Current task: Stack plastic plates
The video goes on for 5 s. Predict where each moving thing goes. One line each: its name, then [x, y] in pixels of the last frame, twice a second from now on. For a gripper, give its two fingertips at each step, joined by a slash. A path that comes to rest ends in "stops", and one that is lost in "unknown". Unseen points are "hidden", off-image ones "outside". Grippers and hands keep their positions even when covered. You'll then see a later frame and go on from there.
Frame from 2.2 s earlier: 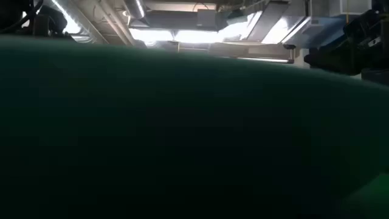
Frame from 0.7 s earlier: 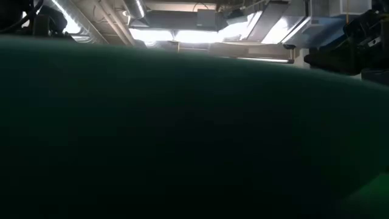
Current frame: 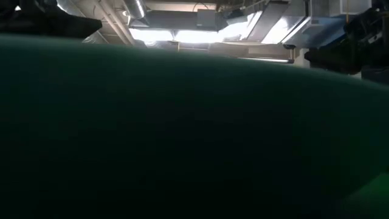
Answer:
teal plate: [182, 131] [182, 131] [182, 131] [182, 131] [182, 131] [182, 131] [182, 131] [191, 149] [256, 102] [322, 82] [363, 108]
robot's left gripper: [101, 23]/[101, 23] [110, 35]/[110, 35] [113, 22]/[113, 22] [115, 26]/[115, 26] [107, 8]/[107, 8] [110, 14]/[110, 14] [111, 15]/[111, 15] stops
robot's right gripper: [306, 56]/[306, 56] [299, 50]/[299, 50] [264, 56]/[264, 57] [236, 35]/[236, 35] [218, 47]/[219, 56] [218, 112]/[224, 120] [223, 134]/[226, 136] [226, 131]/[226, 131] [248, 69]/[248, 69] [313, 42]/[313, 43] [372, 88]/[372, 88]

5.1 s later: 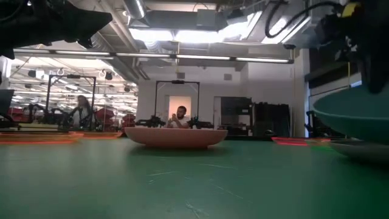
teal plate: [371, 114] [373, 125] [376, 133] stops
opaque salmon plate: [176, 137] [176, 137] [176, 137] [176, 137] [176, 137] [176, 137] [176, 137] [176, 137] [175, 137] [204, 113] [247, 89]
robot's right gripper: [376, 92]/[376, 92] outside outside/[385, 108] outside [368, 160]/[354, 158] outside [276, 69]/[271, 70] [208, 97]/[205, 96] [201, 140]/[200, 137] [203, 124]/[203, 124] [257, 47]/[257, 47]

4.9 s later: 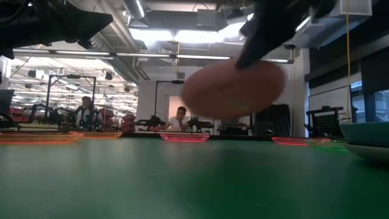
opaque salmon plate: [233, 88] [301, 94] [368, 99] hidden hidden hidden hidden hidden hidden hidden hidden
translucent green plate: [337, 145] [337, 145] [337, 145] [337, 145] [337, 145] [337, 145] [337, 145] [337, 145] [326, 144] [314, 120] hidden
robot's right gripper: [241, 65]/[241, 65] outside outside outside [364, 78]/[353, 88] [309, 107]/[309, 104] [316, 140]/[320, 135] [317, 149]/[320, 144] [318, 148]/[318, 148] [309, 112]/[309, 112] [358, 44]/[358, 44]

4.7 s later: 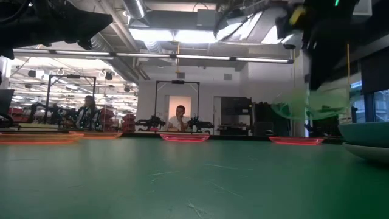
robot's right gripper: [314, 89]/[314, 89] outside outside outside outside outside [294, 89]/[290, 88] [281, 116]/[284, 112] [278, 135]/[284, 132] [283, 141]/[289, 138] [288, 142]/[289, 141]

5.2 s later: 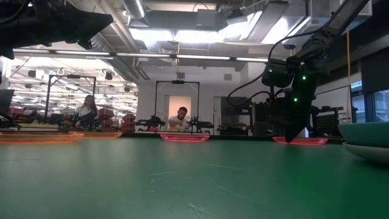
translucent pink plate: [300, 141] [297, 122] [325, 94] [374, 73] hidden hidden hidden hidden hidden hidden hidden
robot's left gripper: [113, 19]/[113, 18] [113, 19]/[113, 19] [113, 19]/[113, 18] [113, 18]/[112, 18] [113, 17]/[112, 17] [113, 17]/[112, 17] [113, 18]/[112, 17] [113, 20]/[113, 19] [127, 44]/[126, 40] [152, 83]/[153, 83] [176, 117]/[178, 120]
robot's right gripper: [288, 141]/[289, 141] [285, 112]/[285, 112] [309, 68]/[309, 68] outside outside outside [276, 68]/[278, 69] [228, 87]/[231, 84] [208, 113]/[213, 107] [201, 115]/[206, 109] [204, 117]/[208, 111]

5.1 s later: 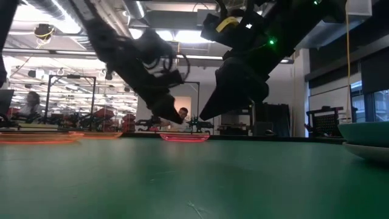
translucent pink plate: [185, 137] [185, 137] [182, 132] [190, 107] [209, 77] [214, 70] [217, 69] [247, 72] [322, 74] [385, 81] [382, 100]
robot's left gripper: [180, 121]/[182, 124] [180, 139]/[182, 142] [181, 140]/[181, 140] [189, 95]/[189, 95] [184, 67]/[184, 67] [185, 62]/[185, 62] [190, 56]/[190, 56] [196, 41]/[190, 42] [175, 36]/[170, 36] [176, 43]/[171, 43] [174, 44]/[170, 44]
robot's right gripper: [203, 117]/[208, 110] [203, 116]/[207, 110] [203, 116]/[207, 109] [226, 58]/[228, 52] [227, 57]/[228, 51] [227, 62]/[227, 59] [228, 63]/[228, 63] [244, 60]/[244, 60] [351, 38]/[351, 38] outside outside

